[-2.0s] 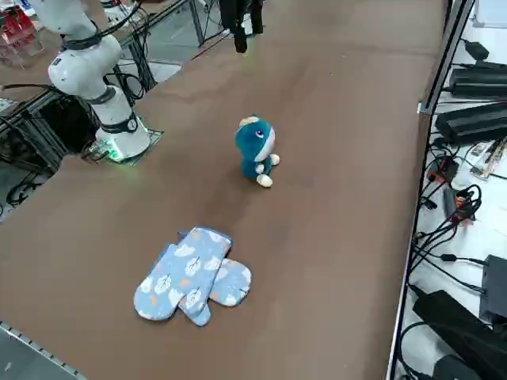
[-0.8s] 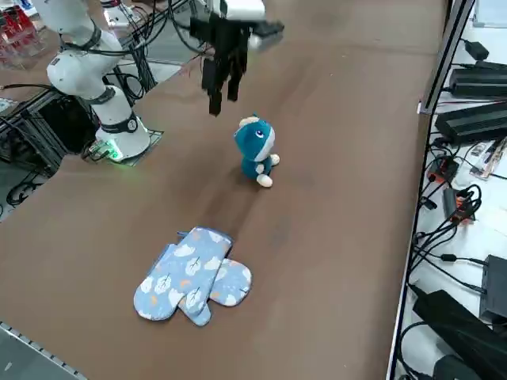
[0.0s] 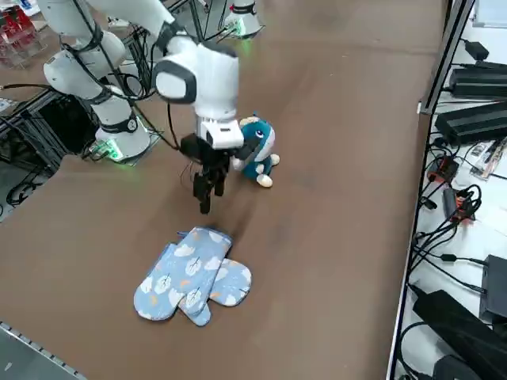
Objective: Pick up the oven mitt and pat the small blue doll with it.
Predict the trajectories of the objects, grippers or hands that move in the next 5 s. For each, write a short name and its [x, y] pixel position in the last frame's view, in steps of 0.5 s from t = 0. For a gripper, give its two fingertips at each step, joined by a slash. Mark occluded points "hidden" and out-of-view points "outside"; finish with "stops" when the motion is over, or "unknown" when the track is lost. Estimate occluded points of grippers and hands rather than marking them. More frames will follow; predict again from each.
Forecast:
blue leaf-patterned oven mitt: [182, 273] [182, 273] [182, 275] [182, 276] [183, 267] [190, 229] [196, 190] [210, 165] [228, 154] [248, 149] [264, 148]
gripper: [204, 213]/[219, 196] [202, 238]/[216, 222] [199, 248]/[213, 234] [202, 250]/[213, 239] [203, 250]/[205, 249] [198, 231]/[199, 231] [196, 172]/[197, 172] [211, 139]/[212, 138] [225, 131]/[226, 130] [251, 125]/[251, 124] [271, 126]/[272, 125]

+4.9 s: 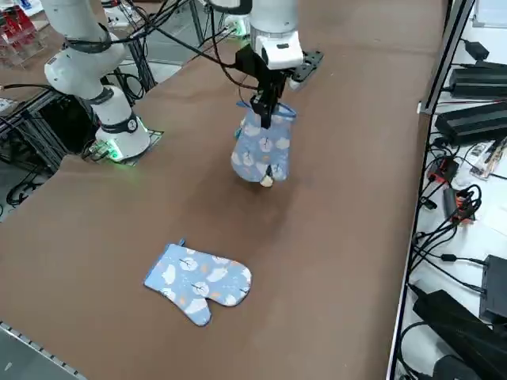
blue leaf-patterned oven mitt: [263, 145] [266, 159] [250, 153] [252, 149] [263, 148] [253, 151] [243, 153] [257, 145] [242, 166] [218, 196] [192, 233]
gripper: [267, 125]/[268, 123] [269, 139]/[270, 138] [249, 135]/[250, 134] [251, 123]/[252, 122] [269, 124]/[270, 123] [257, 135]/[258, 134] [245, 131]/[246, 130] [261, 121]/[262, 120] [265, 128]/[266, 127] [225, 163]/[226, 162] [191, 212]/[192, 211]

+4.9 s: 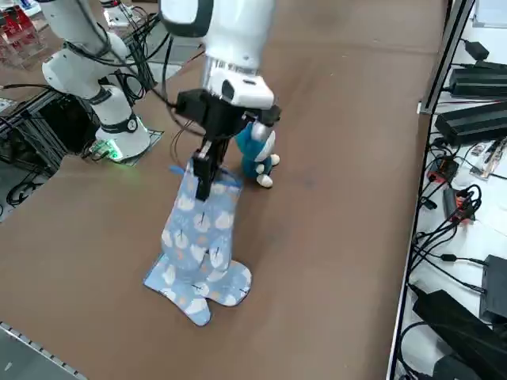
blue leaf-patterned oven mitt: [200, 219] [167, 273] [164, 283] [170, 279] [174, 276] stops
gripper: [201, 198]/[202, 197] [164, 254]/[165, 253] [152, 272]/[153, 271] [179, 253]/[180, 252] [192, 242]/[192, 241] [197, 247]/[200, 236] [232, 220]/[237, 202] [250, 164]/[262, 146] [253, 107]/[269, 86] [246, 64]/[264, 44] [232, 43]/[252, 24]

